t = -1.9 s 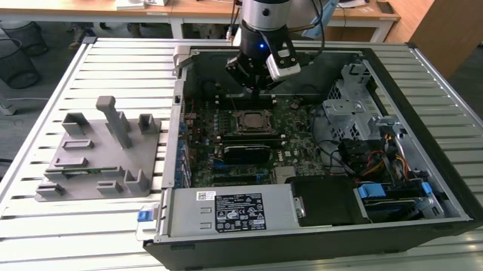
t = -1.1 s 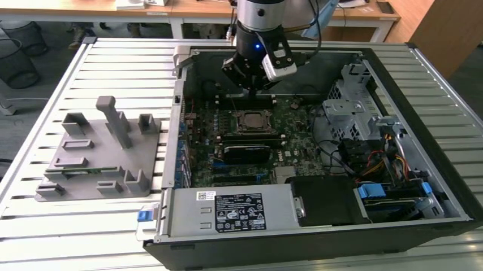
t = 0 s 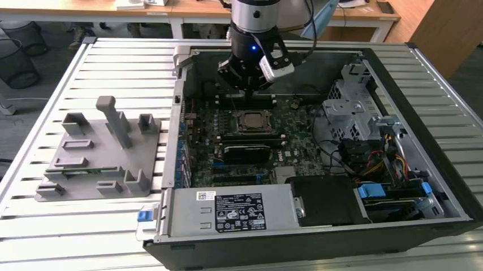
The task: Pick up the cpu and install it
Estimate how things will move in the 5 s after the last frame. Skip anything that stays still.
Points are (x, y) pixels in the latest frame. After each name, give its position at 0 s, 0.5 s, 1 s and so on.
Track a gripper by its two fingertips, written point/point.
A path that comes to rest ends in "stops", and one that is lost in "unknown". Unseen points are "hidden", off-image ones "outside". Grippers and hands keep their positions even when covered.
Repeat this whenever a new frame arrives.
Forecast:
gripper: (248, 105)/(248, 105) (243, 105)/(242, 105) (238, 106)/(238, 106) (235, 106)/(235, 106) (234, 105)/(233, 105) (232, 106)/(232, 106) (229, 106)/(229, 106) (228, 104)/(227, 104) (226, 103)/(225, 103) stops

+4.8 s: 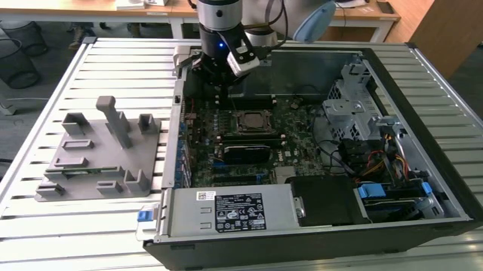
metal CPU socket lever: (234, 105) (234, 105) (234, 105) (234, 105) (235, 105) (237, 104) (241, 104) (250, 105) stops
gripper: (224, 100)/(224, 100) (224, 99)/(224, 99) (225, 99)/(225, 99) (227, 99)/(227, 99) (230, 99)/(230, 99) (233, 99)/(233, 99) (236, 99)/(235, 99) (239, 99)/(238, 99) stops

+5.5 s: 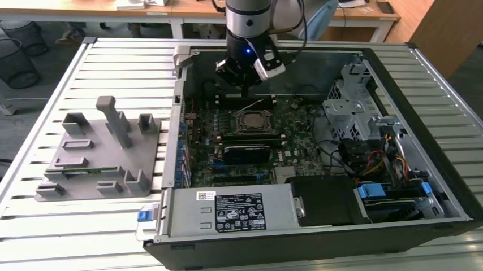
gripper: (244, 99)/(244, 99) (245, 100)/(245, 100) (247, 101)/(247, 101) (248, 101)/(248, 101) (249, 102)/(249, 102) (251, 103)/(251, 103) (253, 104)/(252, 104) (254, 105)/(254, 105) stops

